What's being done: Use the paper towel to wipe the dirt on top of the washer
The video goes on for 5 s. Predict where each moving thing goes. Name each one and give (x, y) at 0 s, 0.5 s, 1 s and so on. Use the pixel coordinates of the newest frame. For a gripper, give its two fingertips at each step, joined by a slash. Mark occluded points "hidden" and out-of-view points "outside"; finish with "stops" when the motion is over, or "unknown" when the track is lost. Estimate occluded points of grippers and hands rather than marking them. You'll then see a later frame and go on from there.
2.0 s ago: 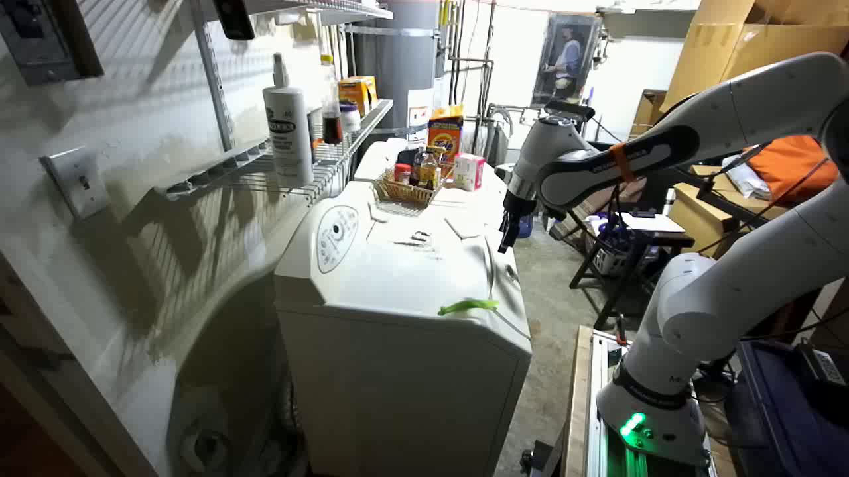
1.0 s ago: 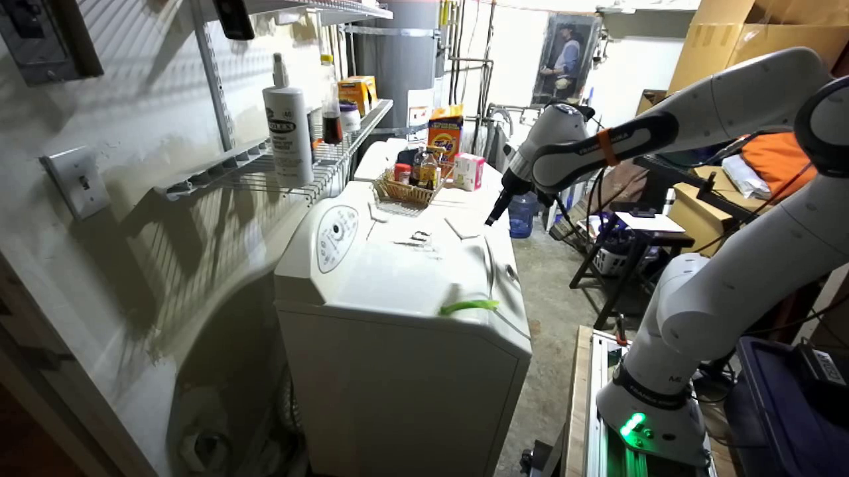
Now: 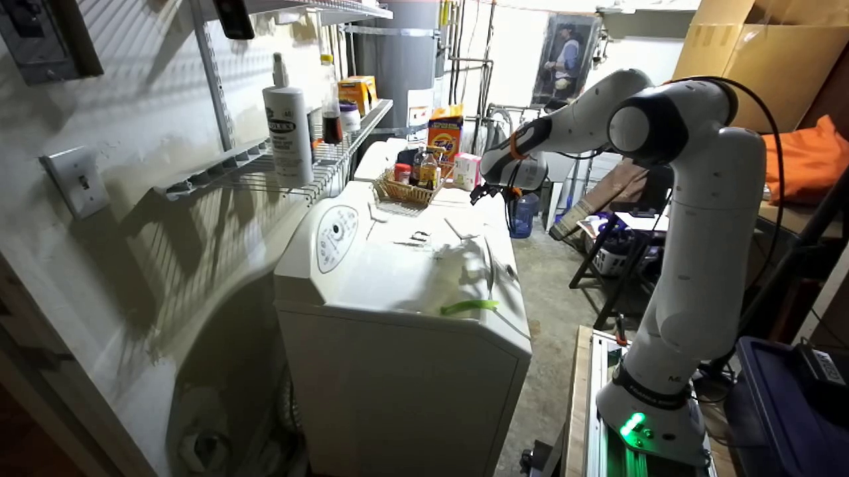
white paper towel: (464, 225) (464, 225) (464, 225) (464, 225) (464, 225) (463, 224) (460, 219) (463, 205) (470, 206) (470, 217) (456, 221)
gripper: (491, 197)/(473, 204) (485, 200)/(467, 206) (483, 205)/(465, 210) (476, 216)/(461, 221) (470, 221)/(457, 227) (467, 222)/(462, 224) (460, 217)/(460, 217) (462, 199)/(461, 199) (469, 202)/(468, 202) (471, 215)/(471, 216) (454, 220)/(453, 220)

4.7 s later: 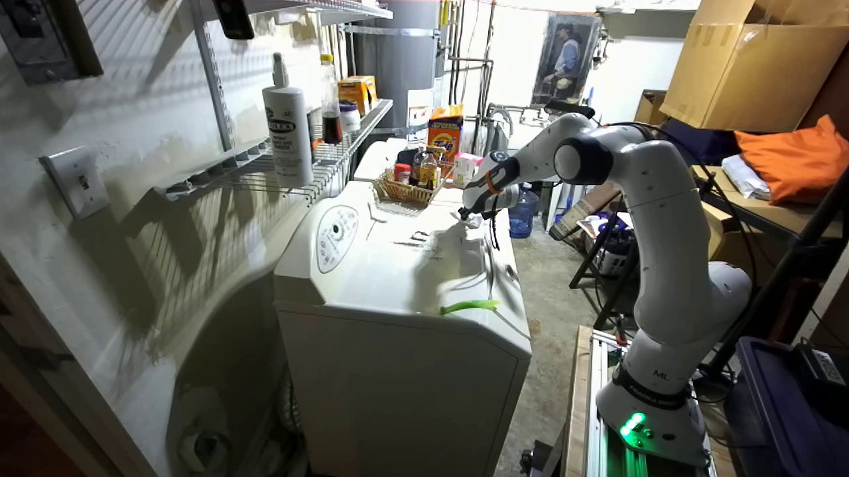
white paper towel: (466, 220) (448, 222) (438, 227) (430, 231) (428, 234) (426, 238) (431, 237) (448, 231) (470, 232) (470, 235) (457, 239)
gripper: (464, 218)/(464, 218) (445, 222)/(444, 222) (433, 225)/(433, 225) (426, 229)/(426, 229) (421, 235)/(420, 235) (419, 239)/(418, 240) (428, 235)/(428, 236) (446, 224)/(445, 225) (473, 227)/(472, 227) (470, 233)/(469, 233) (452, 237)/(451, 237)

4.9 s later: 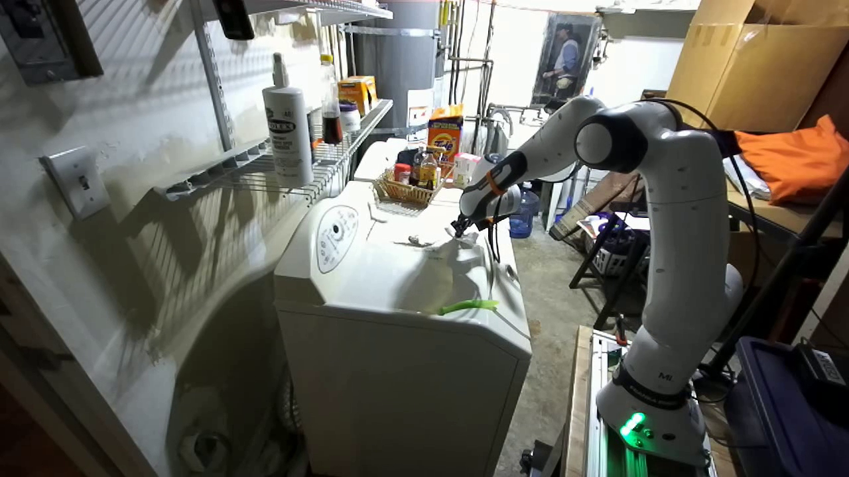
white paper towel: (460, 238) (447, 240) (433, 242) (436, 239) (464, 237) (478, 243) (469, 247) (454, 249) (441, 249) (433, 248) (435, 241)
gripper: (459, 235)/(458, 236) (434, 241)/(433, 242) (421, 244)/(420, 244) (431, 235)/(431, 235) (469, 230)/(468, 230) (478, 240)/(477, 240) (469, 243)/(468, 244) (452, 246)/(451, 246) (435, 249)/(434, 249) (422, 250)/(422, 250) (427, 235)/(427, 235)

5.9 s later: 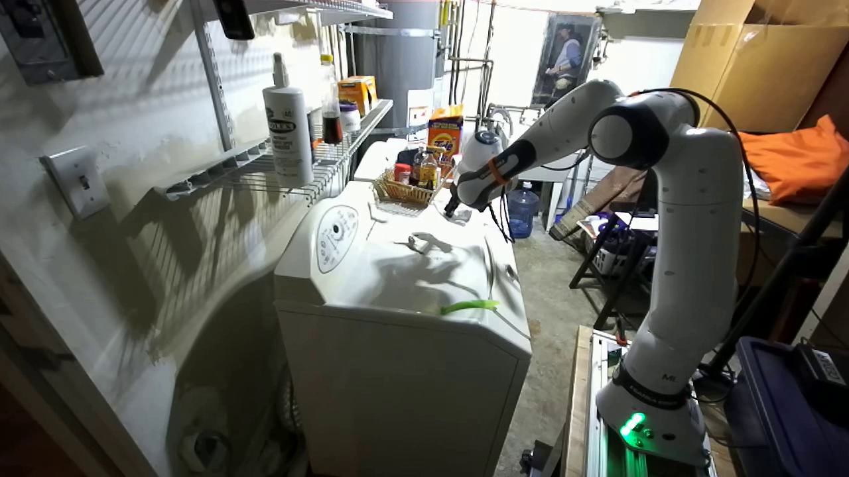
white paper towel: (452, 216) (449, 216) (432, 215) (428, 211) (429, 210) (429, 211) (427, 214) (424, 217) (421, 220) stops
gripper: (449, 215)/(448, 215) (447, 212)/(447, 213) (428, 211)/(428, 212) (423, 207)/(423, 208) (425, 202)/(425, 203) (422, 202)/(422, 203) (419, 202)/(419, 203) (418, 202)/(418, 203) (419, 205)/(419, 205) (415, 208)/(415, 209) (407, 210)/(408, 211)

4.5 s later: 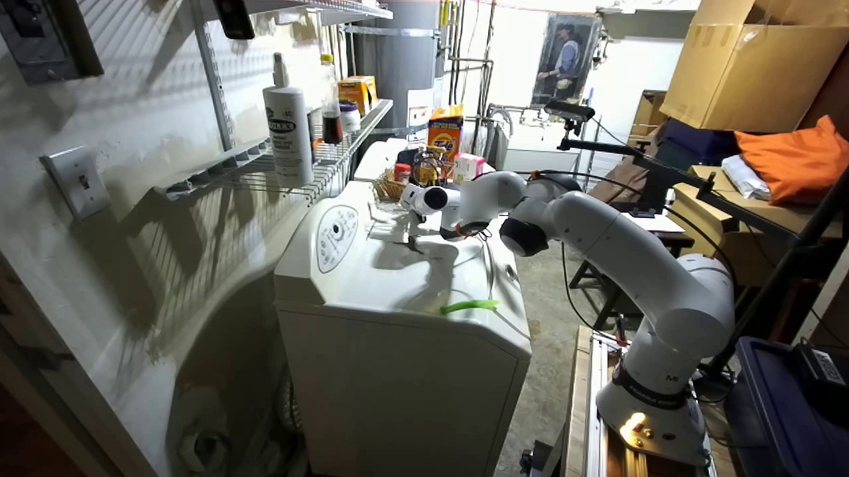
white paper towel: (418, 220) (415, 221) (412, 221) (409, 221) (407, 224) (407, 226) (407, 231) (408, 233) (407, 226) (404, 220) (399, 215)
gripper: (414, 208)/(414, 209) (407, 210)/(407, 211) (407, 213)/(407, 214) (404, 217)/(405, 218) (404, 221)/(404, 222) (404, 227)/(404, 227) (405, 234)/(406, 234) (406, 239)/(407, 239) (405, 224)/(406, 225) (405, 218)/(405, 219) (400, 203)/(400, 204)

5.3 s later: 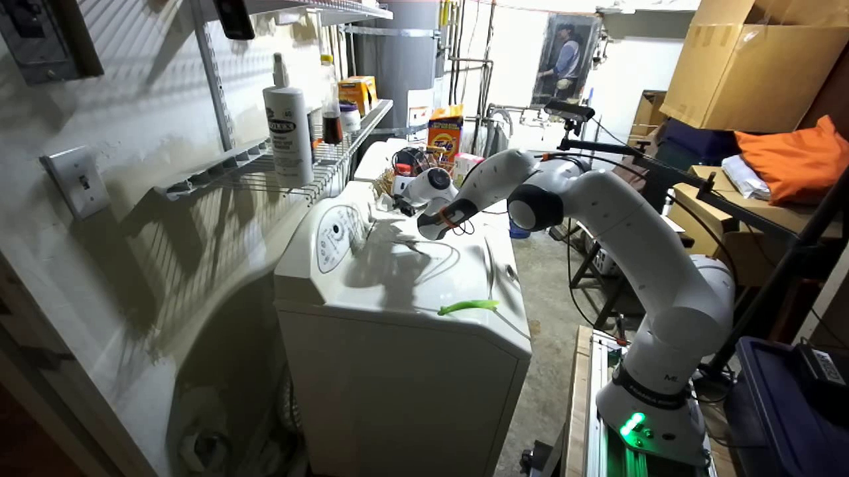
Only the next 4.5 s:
white paper towel: (397, 212) (392, 208) (391, 207) (391, 208) (391, 210) (391, 212) (392, 215) (393, 218) (398, 224) (404, 230)
gripper: (394, 206)/(395, 206) (389, 204)/(390, 205) (391, 205)/(391, 205) (391, 208)/(392, 209) (391, 211)/(391, 212) (390, 213)/(390, 214) (392, 214)/(392, 215) (390, 218)/(390, 219) (394, 225)/(394, 226) (400, 232)/(401, 233)

